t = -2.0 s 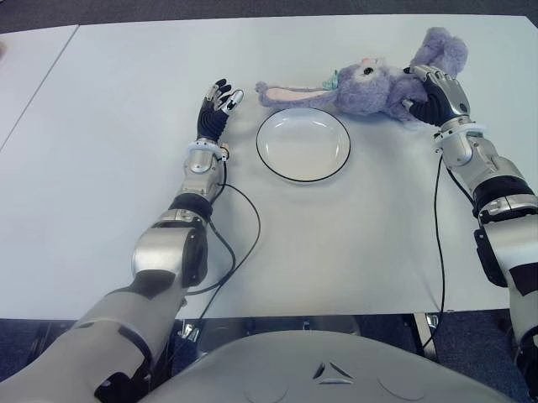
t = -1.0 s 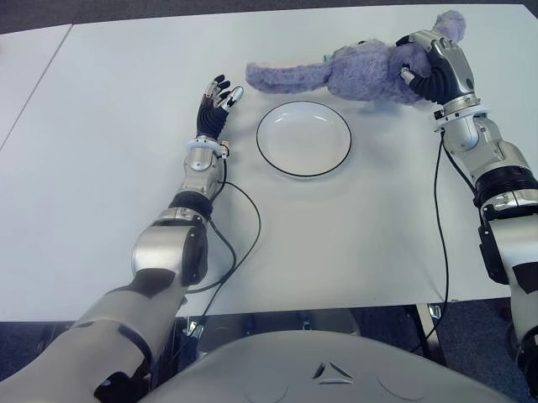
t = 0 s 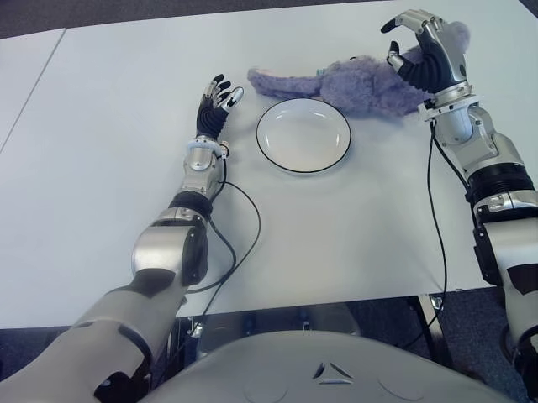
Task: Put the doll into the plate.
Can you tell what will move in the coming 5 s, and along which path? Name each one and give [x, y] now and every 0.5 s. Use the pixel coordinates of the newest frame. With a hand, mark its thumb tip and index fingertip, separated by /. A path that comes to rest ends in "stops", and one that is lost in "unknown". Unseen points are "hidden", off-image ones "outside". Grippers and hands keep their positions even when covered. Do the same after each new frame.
purple plush rabbit doll: [378, 81] [386, 90] [388, 93] [388, 95] [388, 98] [388, 99] [388, 99] [392, 97] [395, 96] [398, 95] [401, 97]
right robot hand: [394, 43]/[382, 30] [382, 38]/[369, 29] [378, 38]/[365, 32] [366, 61]/[360, 34] [354, 85]/[355, 35] [346, 99]/[352, 38] [350, 101]/[356, 44] [358, 104]/[365, 48] [369, 116]/[374, 60] [380, 127]/[384, 73] [388, 135]/[393, 83]

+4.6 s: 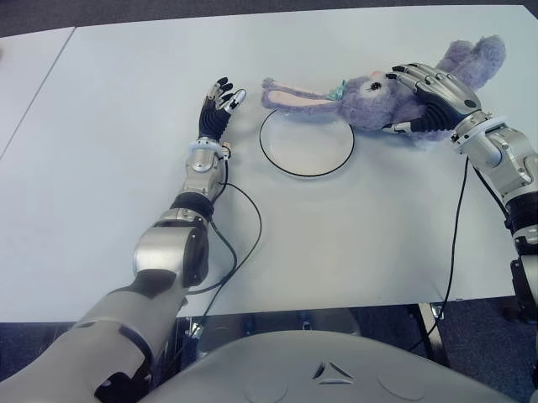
purple plush rabbit doll: [398, 95] [402, 97] [404, 100] [404, 101] [398, 99] [390, 95] [382, 92] [372, 91] [366, 89] [361, 87] [362, 86]
white plate with black rim: [307, 139] [308, 140] [309, 142] [309, 144] [305, 144] [300, 143] [295, 141] stops
left robot hand: [244, 91]/[226, 79] [245, 92]/[228, 80] [245, 93]/[228, 81] [245, 94]/[228, 83] [241, 93]/[225, 83] [236, 92]/[219, 82] [231, 91]/[215, 81] [231, 90]/[214, 80] [233, 89]/[216, 78] [235, 88]/[218, 77] [238, 88]/[221, 77]
right robot hand: [382, 129]/[386, 76] [389, 136]/[394, 84] [393, 140]/[401, 89] [395, 140]/[406, 88] [392, 133]/[404, 84] [386, 121]/[397, 78] [380, 112]/[390, 73] [376, 112]/[382, 71] [369, 112]/[373, 71] [363, 112]/[364, 70] [366, 112]/[366, 70]

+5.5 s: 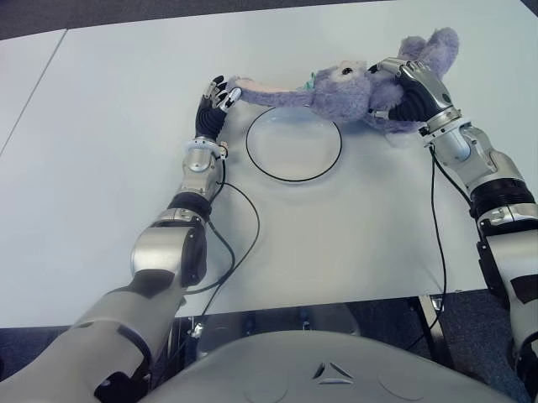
purple plush rabbit doll: [366, 86] [367, 82] [368, 75] [367, 67] [365, 48] [358, 35] [352, 30] [344, 28] [336, 27] [320, 35] [297, 49]
right robot hand: [369, 113]/[369, 71] [371, 108]/[371, 66] [372, 102]/[372, 58] [372, 96]/[373, 50] [370, 78]/[373, 27] [365, 65]/[369, 10] [361, 59]/[365, 4] [355, 56]/[358, 1] [348, 55]/[350, 2] [332, 64]/[329, 13] [314, 77]/[303, 27]

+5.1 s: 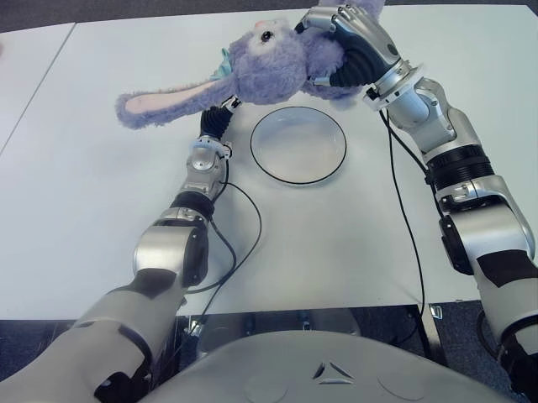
purple plush rabbit doll: [291, 53] [279, 59] [273, 63] [267, 71] [260, 85] [260, 103] [261, 116] stops
right robot hand: [308, 81]/[296, 31] [299, 87]/[284, 38] [293, 91]/[277, 43] [287, 97]/[271, 52] [282, 110]/[266, 69] [282, 124]/[265, 85] [282, 134]/[265, 97] [282, 135]/[265, 96] [280, 136]/[268, 95] [280, 136]/[265, 86] [281, 136]/[262, 76]

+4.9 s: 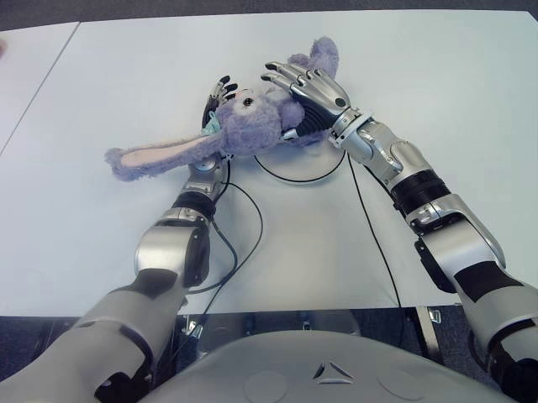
purple plush rabbit doll: [261, 117] [263, 114] [266, 111] [270, 107] [276, 109] stops
white plate with black rim: [299, 143] [299, 135] [300, 130] [302, 127] [308, 128] [314, 129] [312, 129] [312, 127] stops
left robot hand: [248, 92]/[228, 77] [249, 92]/[229, 78] [249, 92]/[230, 79] [251, 92]/[232, 78] [255, 89]/[236, 75] [258, 87]/[239, 73] [257, 92]/[238, 78] [258, 93]/[240, 80] stops
right robot hand: [280, 138]/[261, 77] [283, 131]/[265, 73] [285, 127]/[269, 72] [288, 126]/[274, 69] [291, 136]/[280, 77] [292, 158]/[283, 94] [293, 170]/[284, 102] [298, 169]/[289, 99] [319, 141]/[329, 69] [355, 90]/[398, 14] [394, 63]/[455, 0]

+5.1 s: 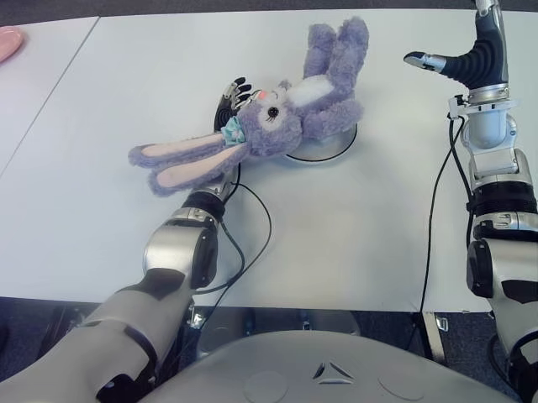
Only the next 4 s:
purple plush rabbit doll: [279, 112] [277, 111] [277, 111] [278, 111] [278, 112] [275, 114] [271, 118] [268, 121] [265, 123]
white plate with black rim: [314, 124] [312, 124] [311, 123] [312, 124] [312, 125] [309, 127] [305, 130] [303, 133] [299, 135]
left robot hand: [261, 92]/[244, 79] [258, 91]/[241, 78] [257, 91]/[240, 77] [258, 90]/[241, 77] [258, 90]/[241, 77] [256, 92]/[238, 79] [252, 96]/[235, 83] [251, 99]/[234, 86] [250, 104]/[231, 89]
right robot hand: [404, 58]/[469, 0] [409, 57]/[470, 4] [392, 71]/[444, 16] [367, 93]/[404, 43] [356, 107]/[385, 67] [355, 111]/[384, 77] [356, 111]/[388, 81] [359, 112]/[390, 85] [355, 117]/[388, 89]

